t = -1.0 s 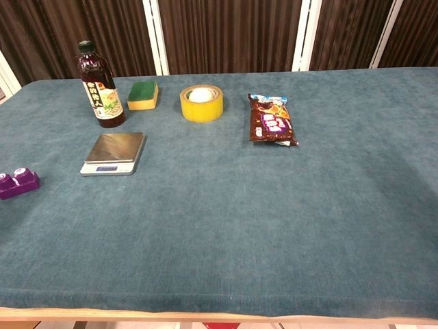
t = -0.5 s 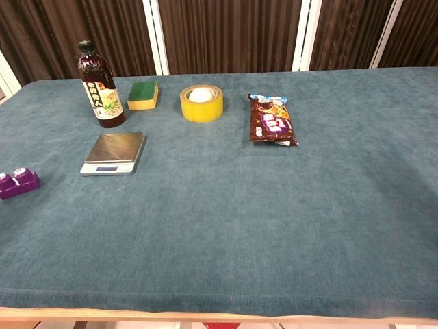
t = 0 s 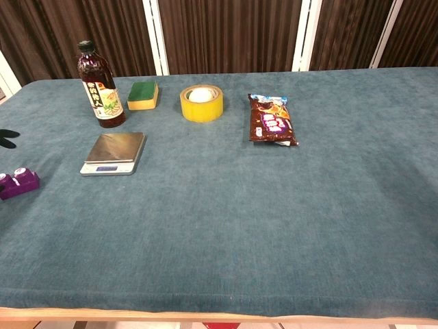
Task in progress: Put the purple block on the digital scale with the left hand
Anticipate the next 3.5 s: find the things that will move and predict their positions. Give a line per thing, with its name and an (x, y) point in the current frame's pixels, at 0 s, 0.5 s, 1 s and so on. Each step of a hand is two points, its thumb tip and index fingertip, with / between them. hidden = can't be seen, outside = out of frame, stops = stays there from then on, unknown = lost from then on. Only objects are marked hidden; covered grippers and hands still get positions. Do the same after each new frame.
purple block: (18, 183) (18, 183) (18, 182) (22, 165) (109, 122) (118, 134) (119, 138) (119, 138)
left hand: (3, 188)/(19, 134) (14, 189)/(27, 152) (16, 195)/(28, 167) (23, 178)/(25, 152) (109, 136)/(110, 109) (118, 143)/(120, 116) (112, 139)/(116, 106) (105, 132)/(107, 98)

